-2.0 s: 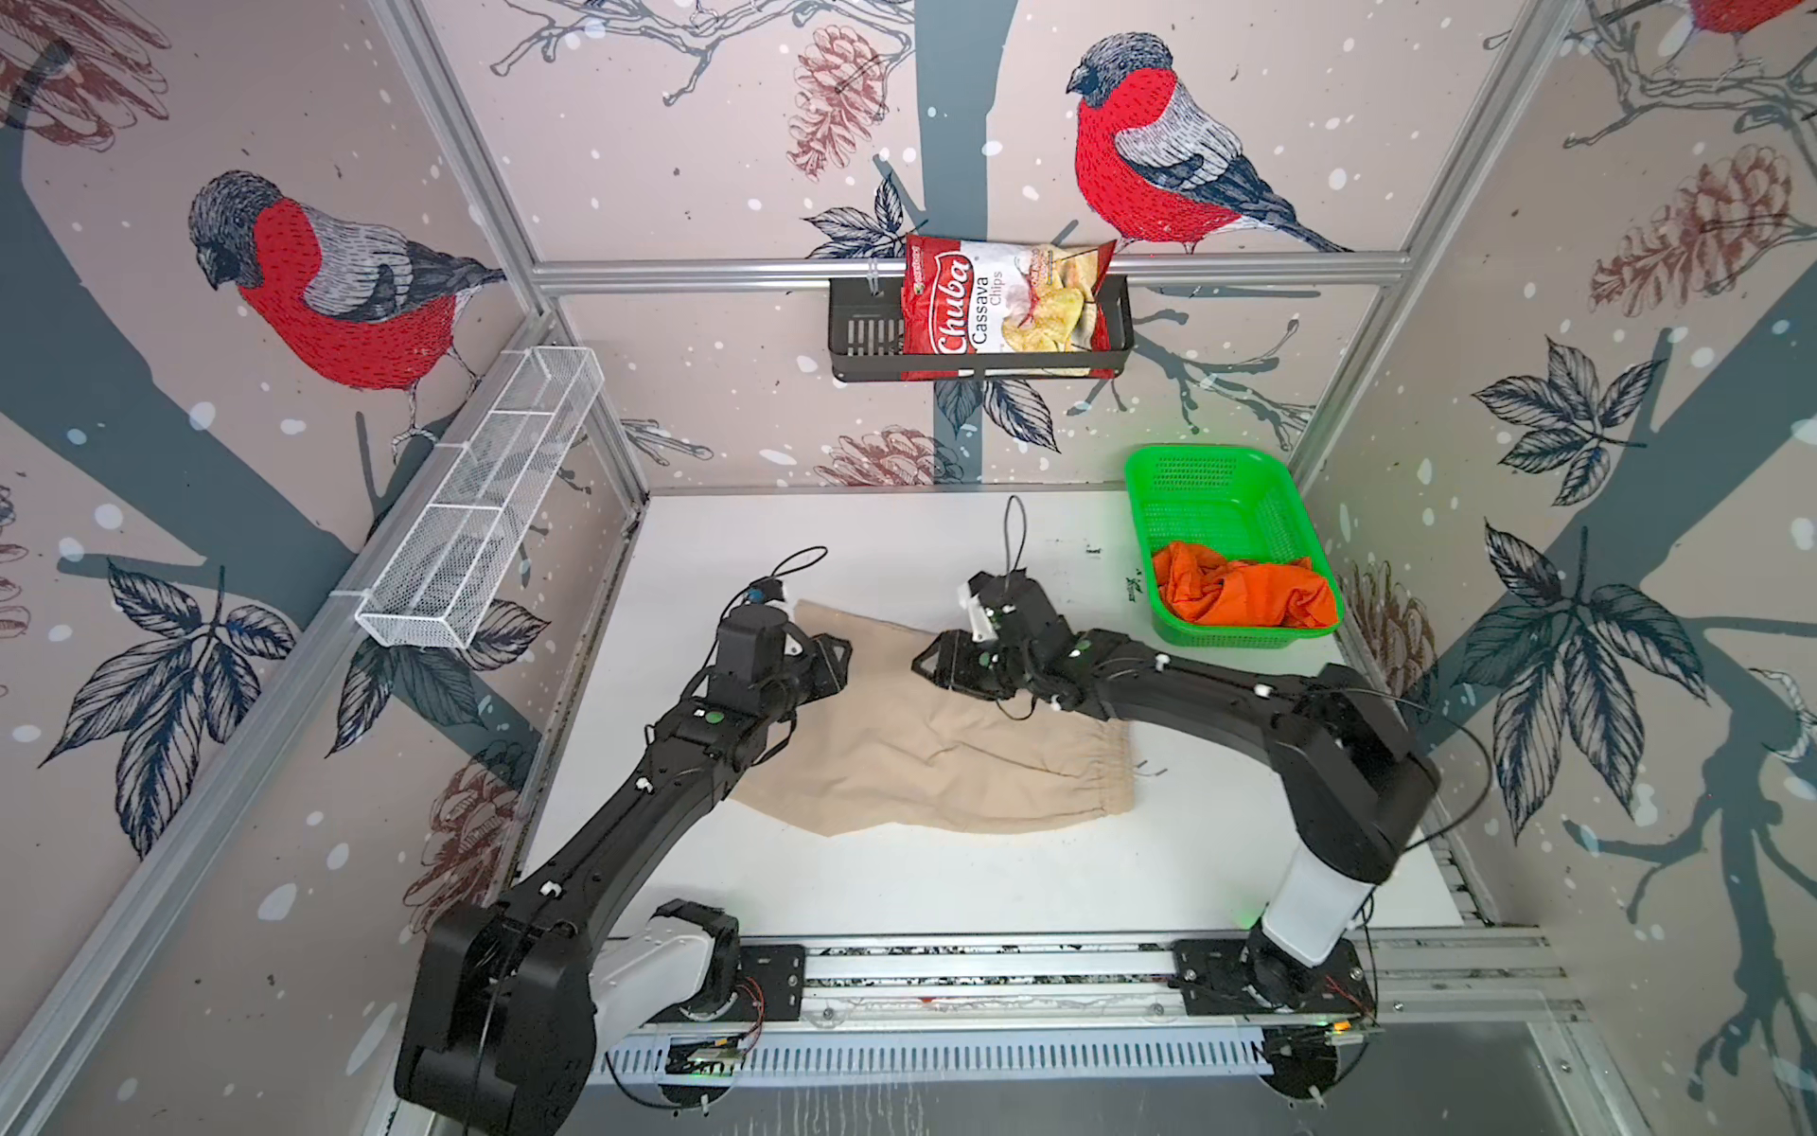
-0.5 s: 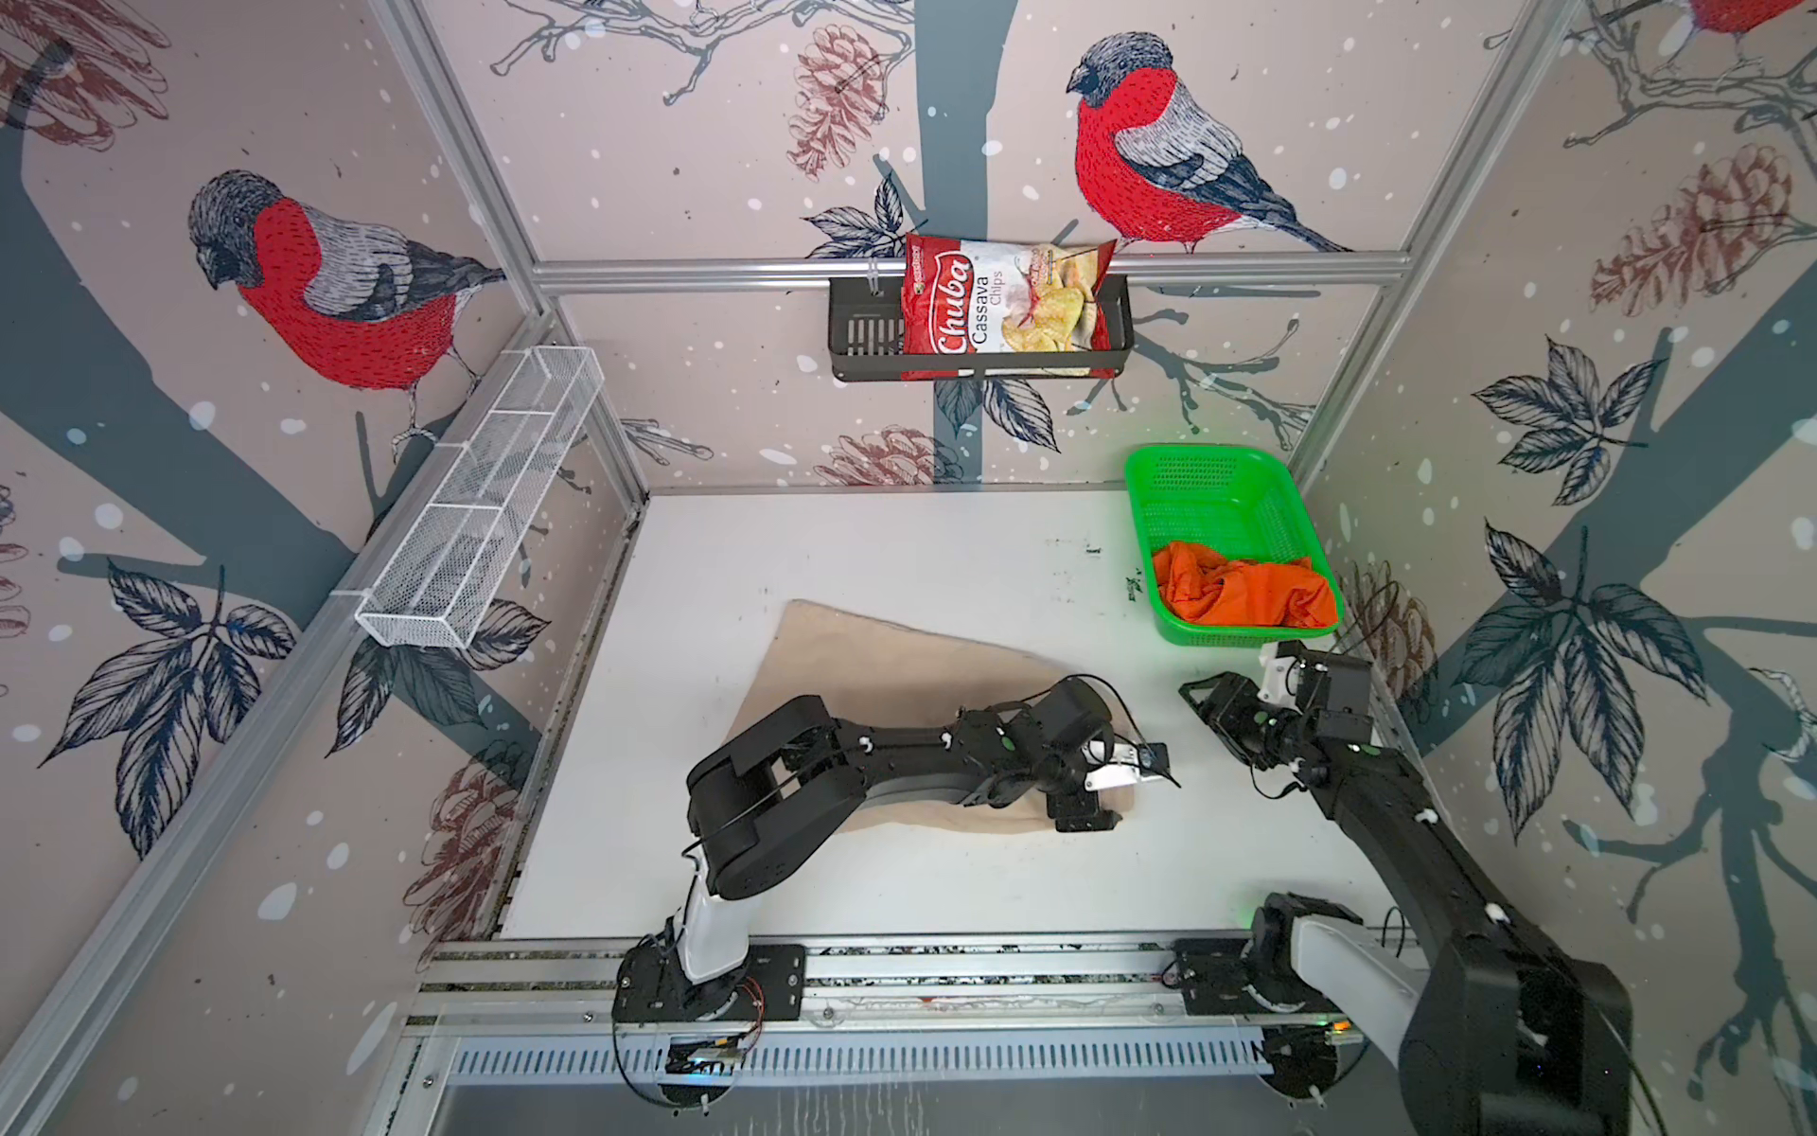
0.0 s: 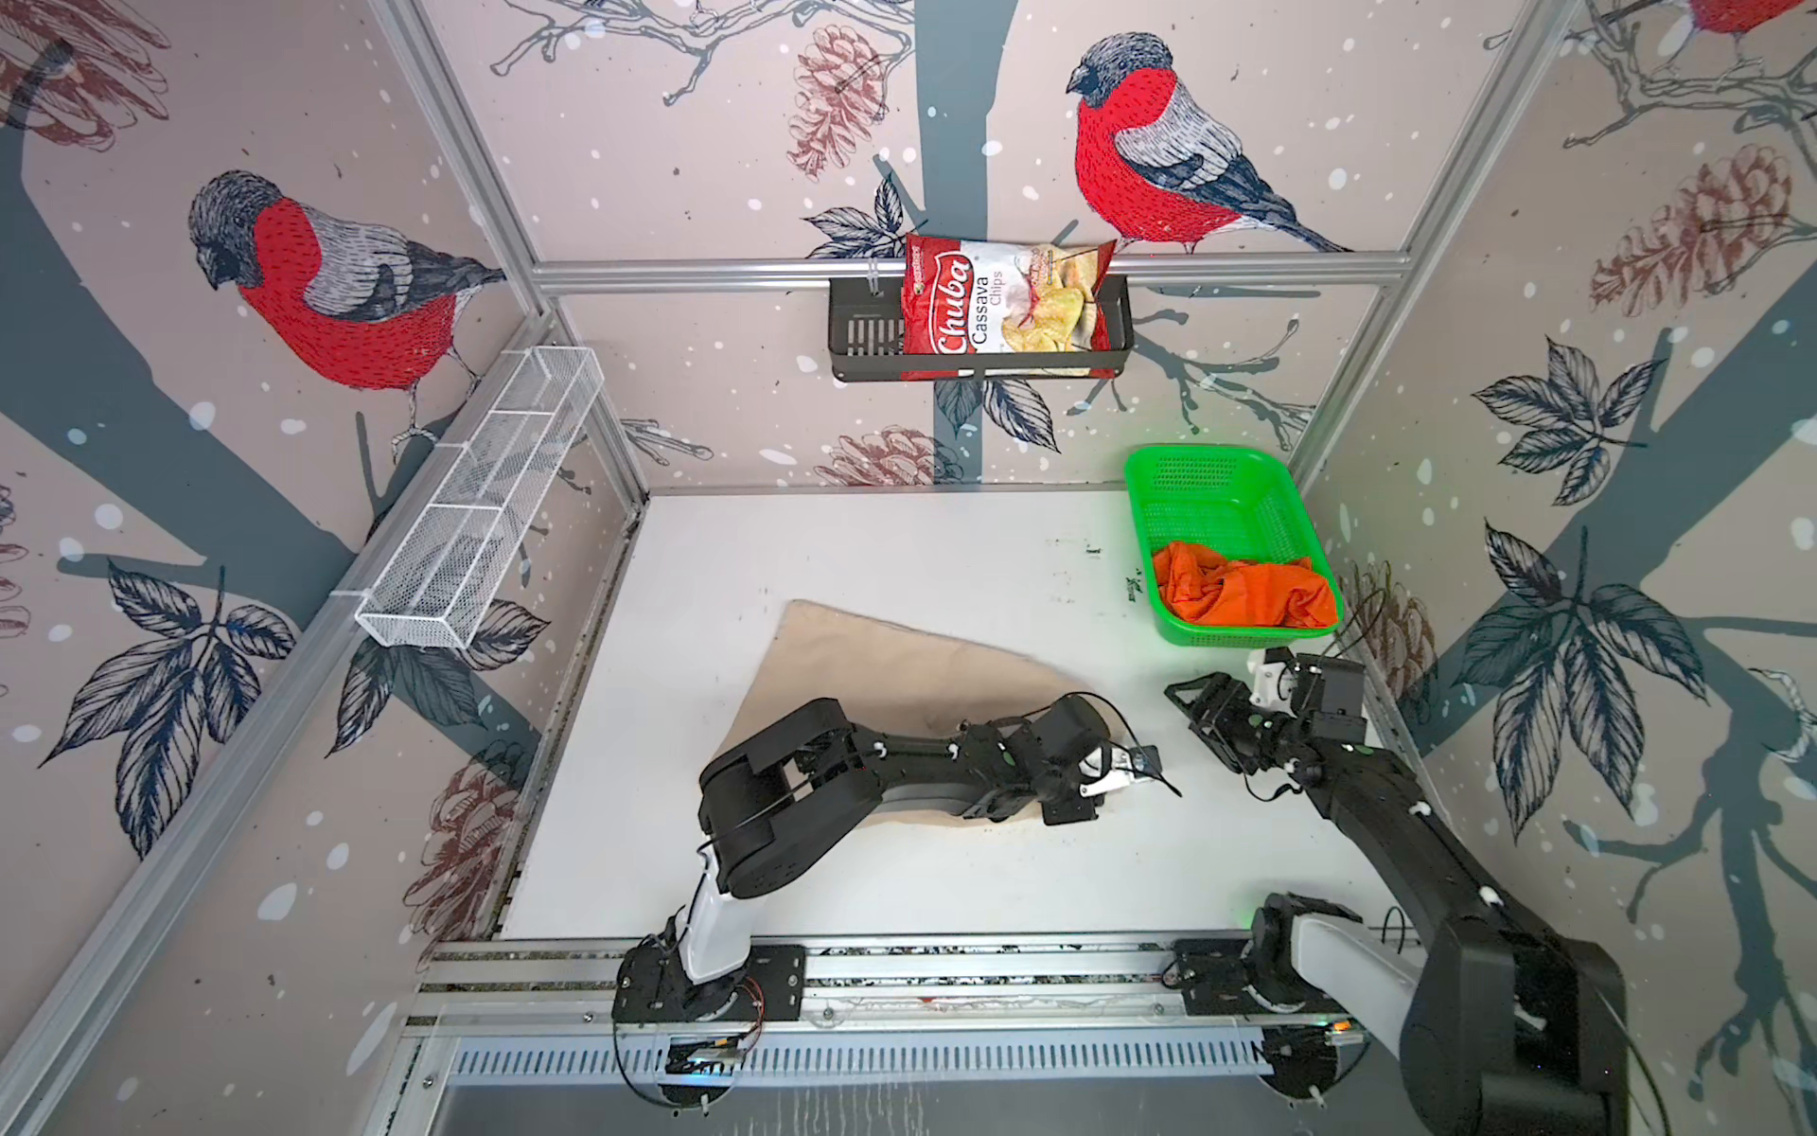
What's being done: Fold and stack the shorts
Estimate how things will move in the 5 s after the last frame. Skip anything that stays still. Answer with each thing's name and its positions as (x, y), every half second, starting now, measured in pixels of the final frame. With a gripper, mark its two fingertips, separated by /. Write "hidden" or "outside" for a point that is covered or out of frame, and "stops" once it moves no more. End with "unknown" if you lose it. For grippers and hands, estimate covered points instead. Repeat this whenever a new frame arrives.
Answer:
beige shorts: (920, 721) (908, 716) (911, 718) (916, 721) (910, 723) (927, 724) (968, 712) (993, 694) (1002, 680) (992, 688) (983, 701)
robot's left gripper: (1100, 773)/(1103, 791) (1086, 753)/(1089, 761) (1089, 739)/(1093, 747) (1094, 736)/(1112, 774) (1031, 702)/(1071, 752) (929, 672)/(981, 693) (851, 673)/(900, 667) (854, 702)/(895, 690) (878, 718)/(903, 710) stops
robot's right gripper: (1167, 690)/(1190, 722) (1124, 707)/(1133, 755) (1093, 706)/(1098, 759) (1074, 708)/(1080, 757) (1072, 718)/(1081, 756) (1083, 726)/(1089, 736) (1113, 671)/(1121, 678) (1151, 618)/(1162, 622) (1099, 590)/(1112, 592) (1002, 613)/(1015, 614) (932, 651)/(957, 653)

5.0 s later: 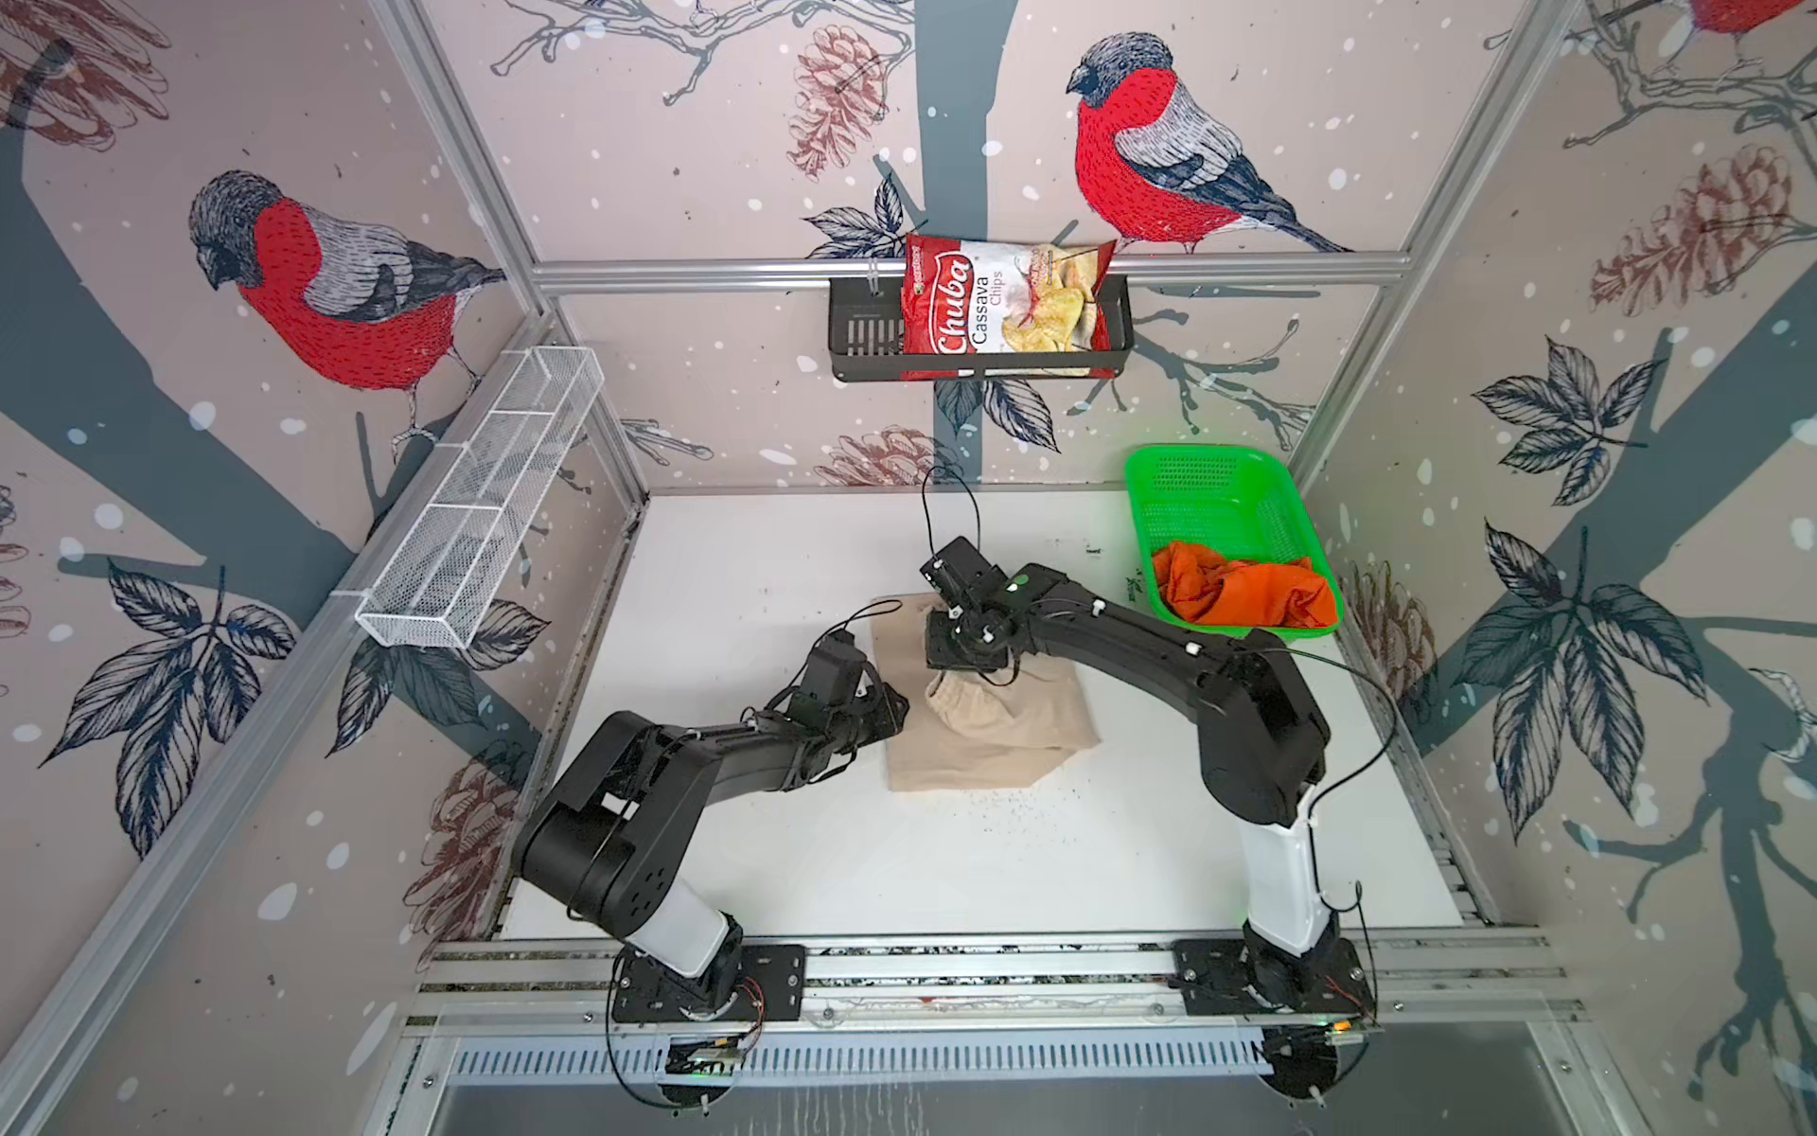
beige shorts: (982, 701) (981, 694) (975, 690) (964, 690) (940, 693) (937, 691) (893, 658) (794, 606) (778, 574) stops
robot's left gripper: (889, 711)/(907, 704) (854, 680)/(884, 666) (929, 669)/(950, 664) (901, 693)/(923, 688) (867, 659)/(922, 654) (874, 689)/(934, 689) (832, 661)/(890, 659) (728, 611)/(785, 612) (713, 573)/(769, 584) (800, 556)/(854, 569) (833, 591)/(884, 600)
robot's right gripper: (926, 654)/(955, 657) (916, 604)/(958, 613) (1018, 668)/(1036, 675) (998, 719)/(1013, 725) (971, 628)/(1003, 641) (1036, 652)/(1070, 670) stops

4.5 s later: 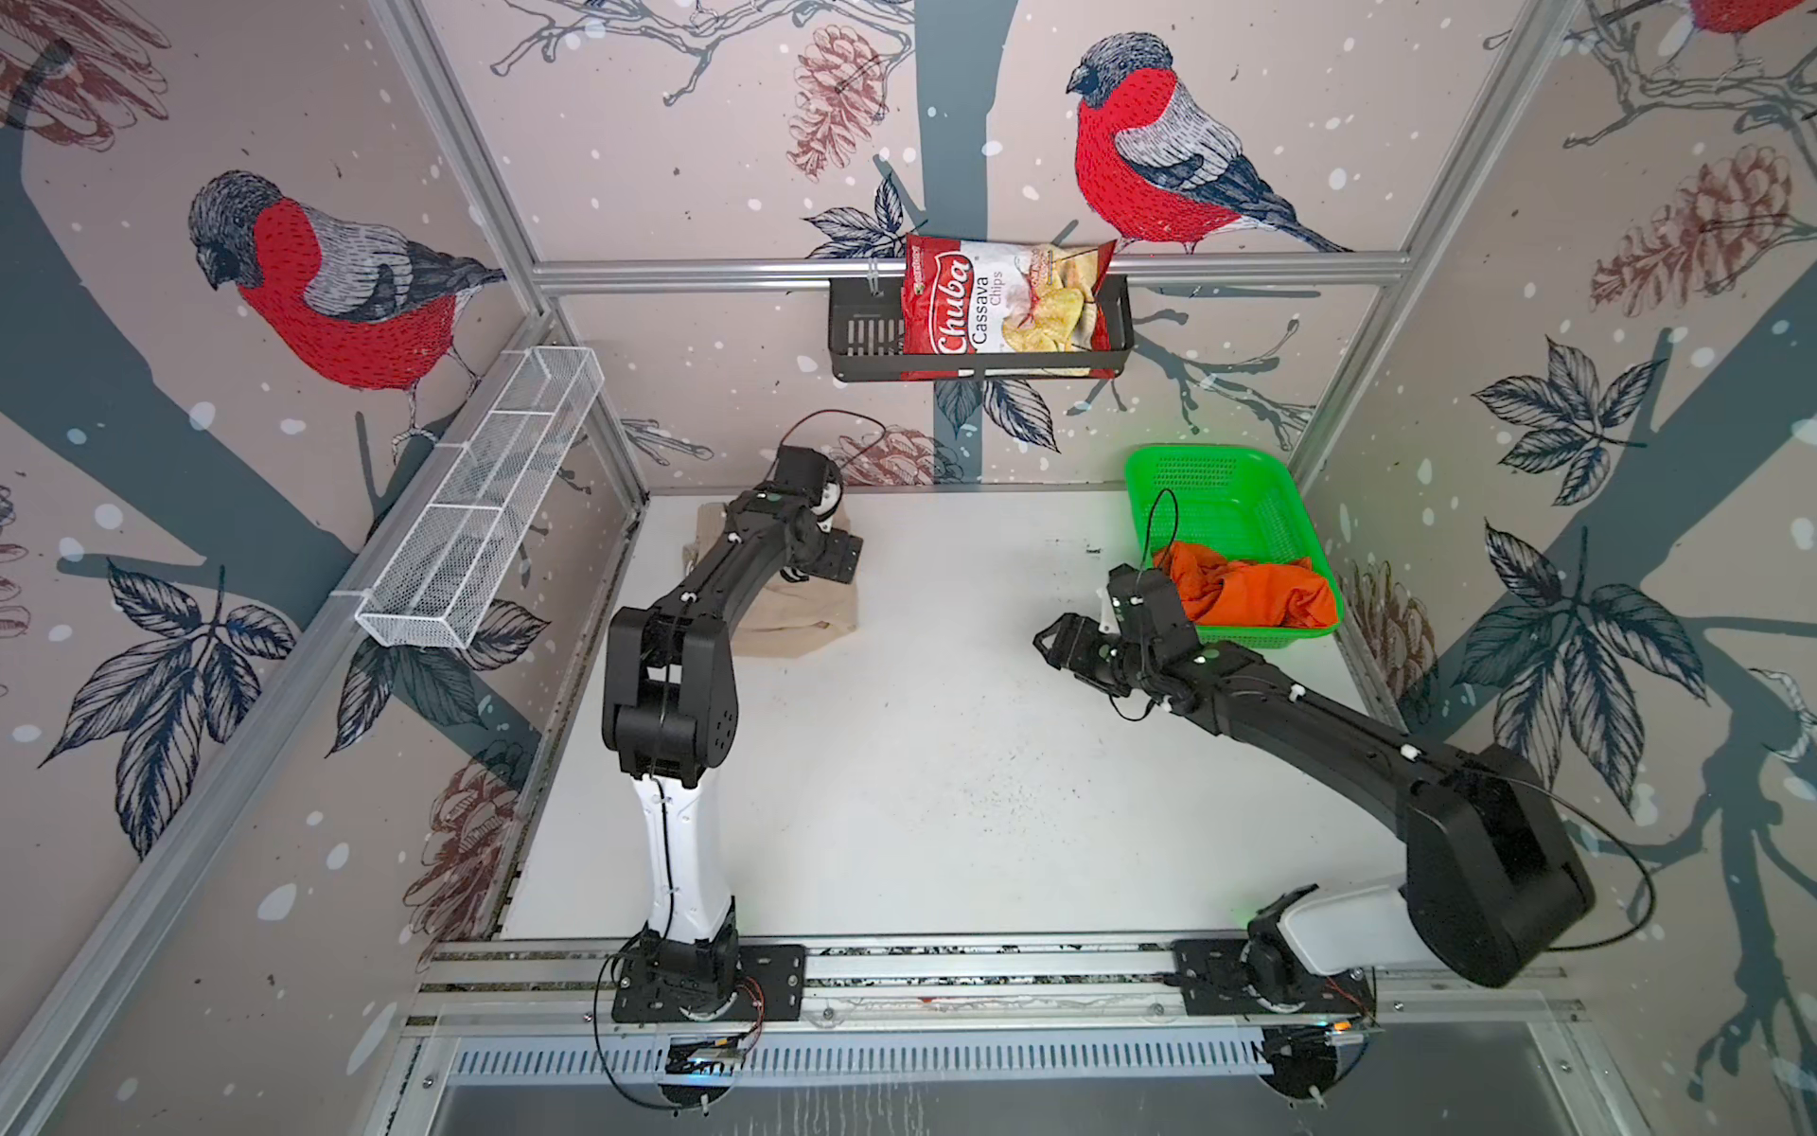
orange shorts: (1241, 588) (1241, 588) (1241, 588) (1241, 588) (1241, 588) (1243, 584) (1257, 557) (1272, 508) (1205, 519) (1112, 574) (1031, 626)
robot's left gripper: (792, 551)/(847, 564) (833, 588)/(884, 596) (825, 620)/(877, 628) (822, 593)/(878, 601) (823, 598)/(881, 598) (829, 604)/(885, 603) (822, 589)/(879, 588) (812, 561)/(871, 562) (794, 560)/(856, 561) (799, 563)/(855, 575) (892, 617)/(928, 661)
robot's right gripper: (1035, 640)/(1070, 657) (1043, 644)/(1078, 661) (1046, 640)/(1081, 658) (1057, 619)/(1093, 637) (1190, 544)/(1242, 567) (1229, 601)/(1244, 607) (1297, 468)/(1298, 469) (1344, 364)/(1345, 365) (1293, 313)/(1295, 313) (1175, 341)/(1176, 340) (1023, 474)/(1023, 473)

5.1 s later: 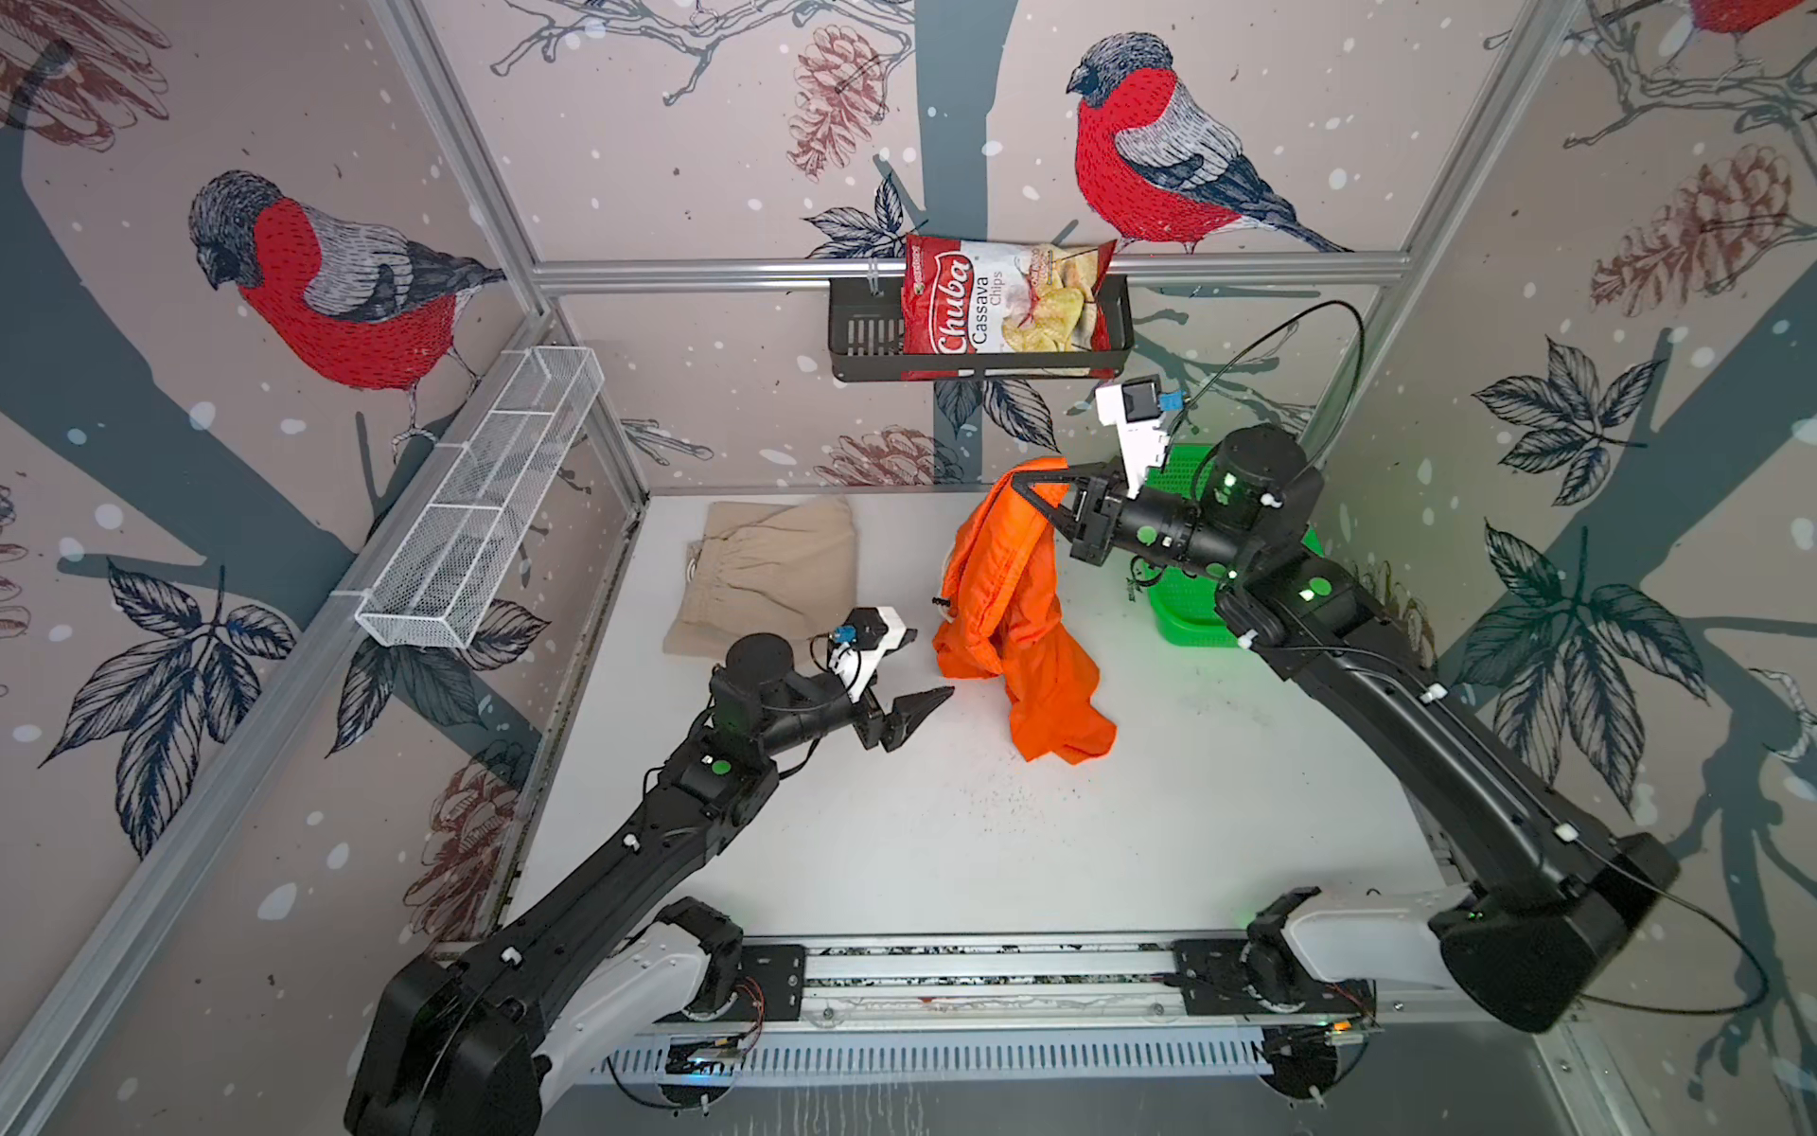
orange shorts: (1016, 619) (1018, 615) (1019, 615) (1013, 618) (968, 603) (958, 636) (974, 676) (985, 669) stops
robot's left gripper: (916, 634)/(950, 686) (933, 636)/(975, 686) (940, 625)/(980, 664) (951, 615)/(952, 616) (847, 535)/(849, 536) (936, 638)/(937, 639) (983, 705)/(984, 706) (1000, 696)/(1002, 697) (1017, 673)/(1018, 674) (1019, 673)/(1021, 674) (972, 649)/(1000, 668)
robot's right gripper: (1014, 479)/(1015, 479) (1003, 473)/(1003, 473) (1001, 471)/(1002, 470) (1031, 473)/(1032, 473) (1020, 453)/(1021, 453) (1066, 537)/(1099, 547) (1078, 643)/(1111, 663) (1042, 708)/(1063, 736) (1043, 697)/(1052, 732) (1049, 633)/(1054, 662) (1082, 643)/(1083, 645)

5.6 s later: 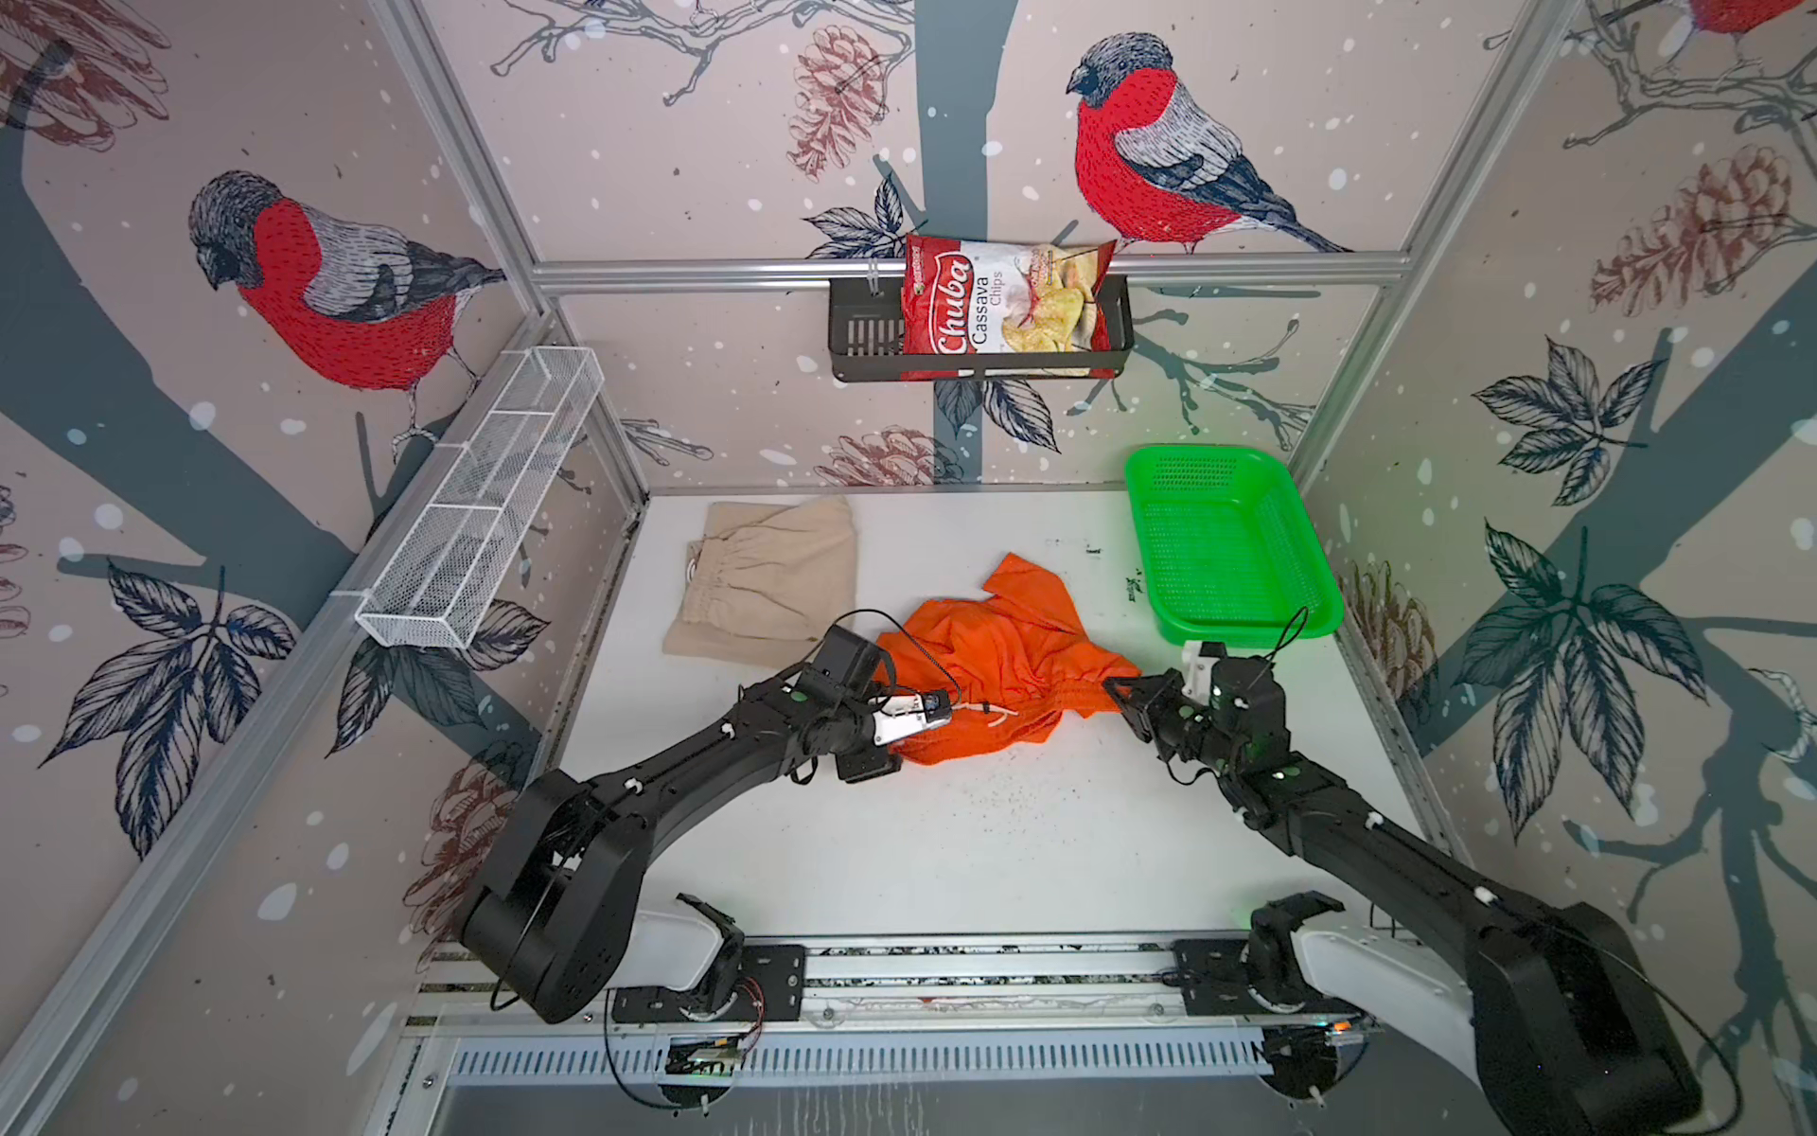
orange shorts: (1002, 665) (1002, 665) (1016, 632) (1039, 574) (1059, 628) (894, 454) (881, 566) (923, 615) (961, 655) (977, 676) (977, 676)
robot's left gripper: (890, 715)/(899, 760) (898, 726)/(901, 760) (900, 673)/(901, 676) (831, 499)/(835, 502) (811, 486)/(815, 489) (722, 329)/(727, 332) (869, 658)/(871, 662) (991, 788)/(992, 791) (1079, 811)/(1082, 820) (1053, 771)/(1070, 818) (1075, 825)/(1075, 878)
robot's right gripper: (1106, 682)/(1107, 684) (1104, 684)/(1105, 687) (1123, 614)/(1125, 616) (1212, 472)/(1213, 474) (1203, 469)/(1203, 471) (1073, 298)/(1074, 300) (1065, 534)/(1066, 536) (1091, 595)/(1093, 597) (1098, 569)/(1119, 580) (1133, 557)/(1167, 573) (1139, 698)/(1162, 724)

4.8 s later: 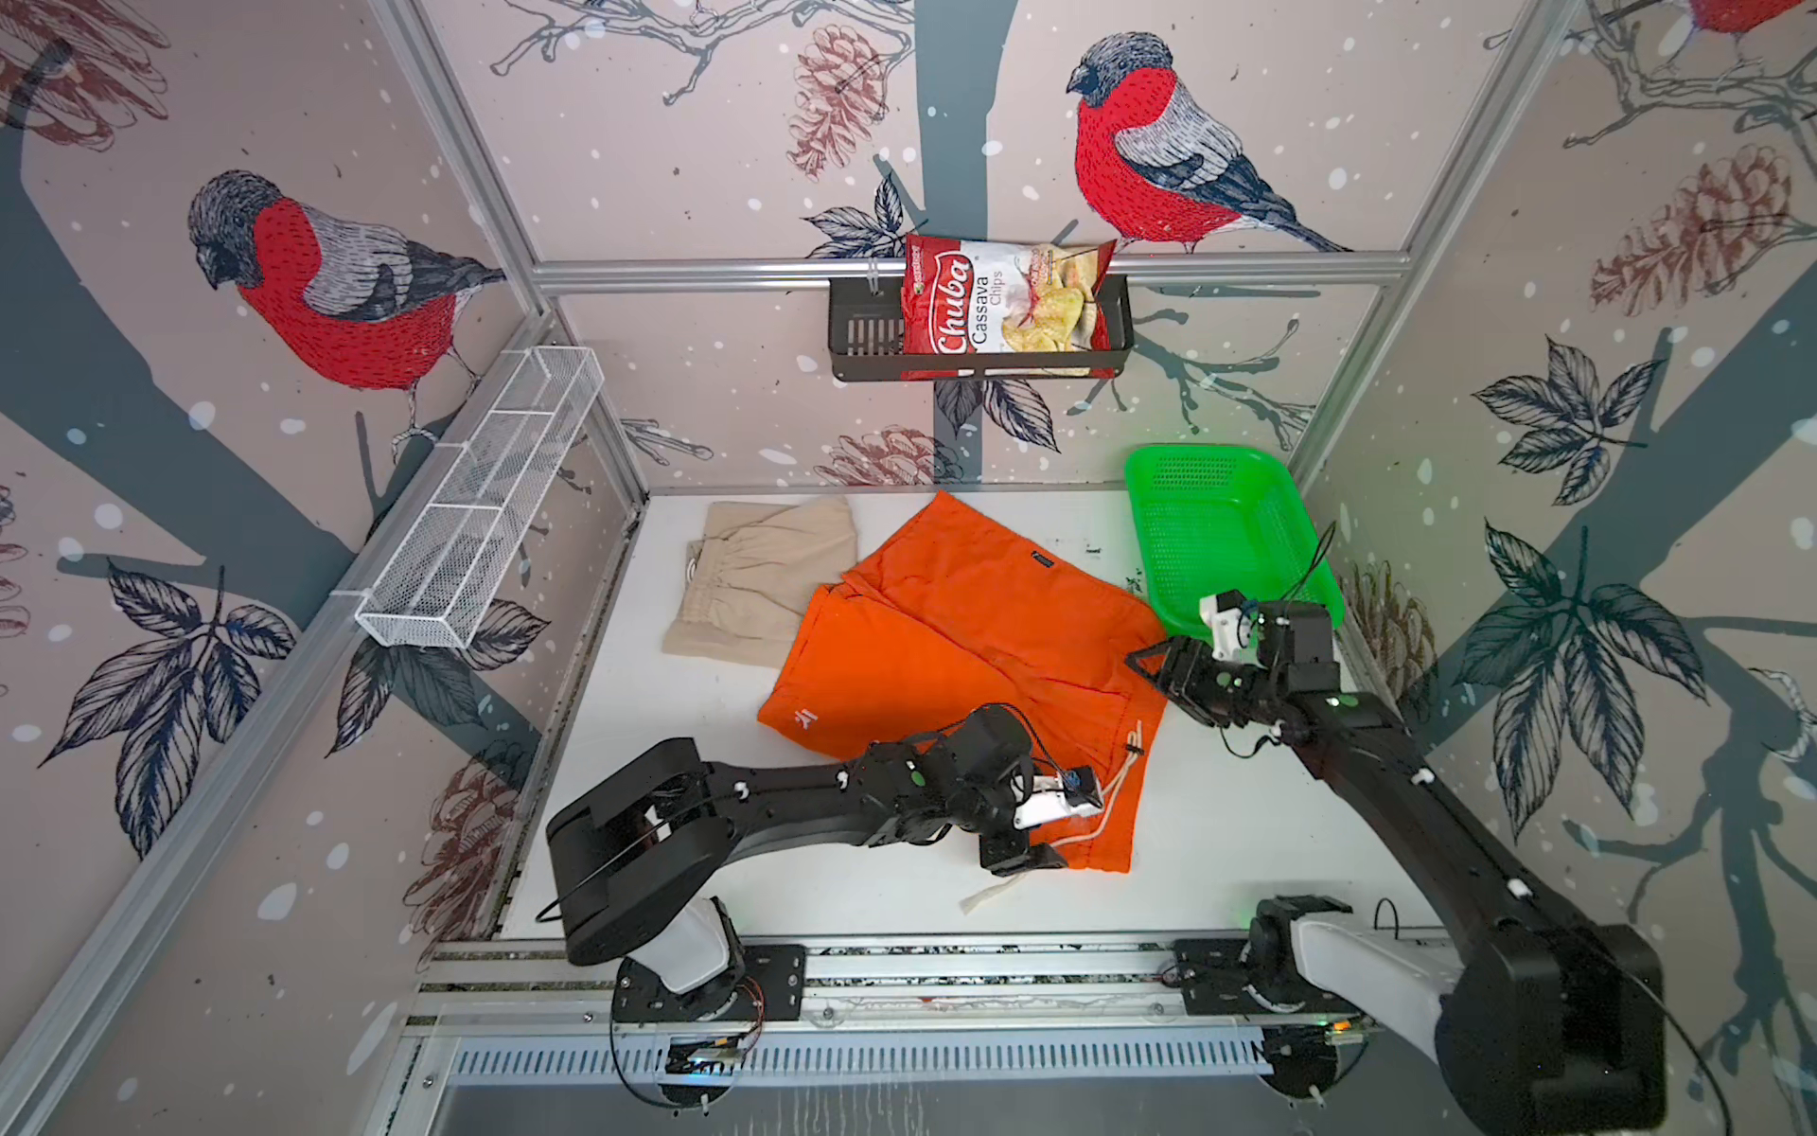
robot's left gripper: (1059, 812)/(1065, 864) (1089, 842)/(1088, 889) (1097, 847)/(1098, 856) (1098, 828)/(1099, 831) (1099, 821)/(1100, 824) (1107, 809)/(1109, 812) (1069, 742)/(1092, 781) (853, 692)/(891, 675) (772, 751)/(798, 720) (778, 740)/(785, 732) (760, 724)/(761, 723)
robot's right gripper: (1128, 658)/(1153, 680) (1150, 718)/(1172, 748) (1154, 733)/(1176, 765) (1143, 750)/(1161, 788) (1120, 756)/(1140, 798) (1106, 764)/(1120, 811) (1116, 790)/(1121, 802) stops

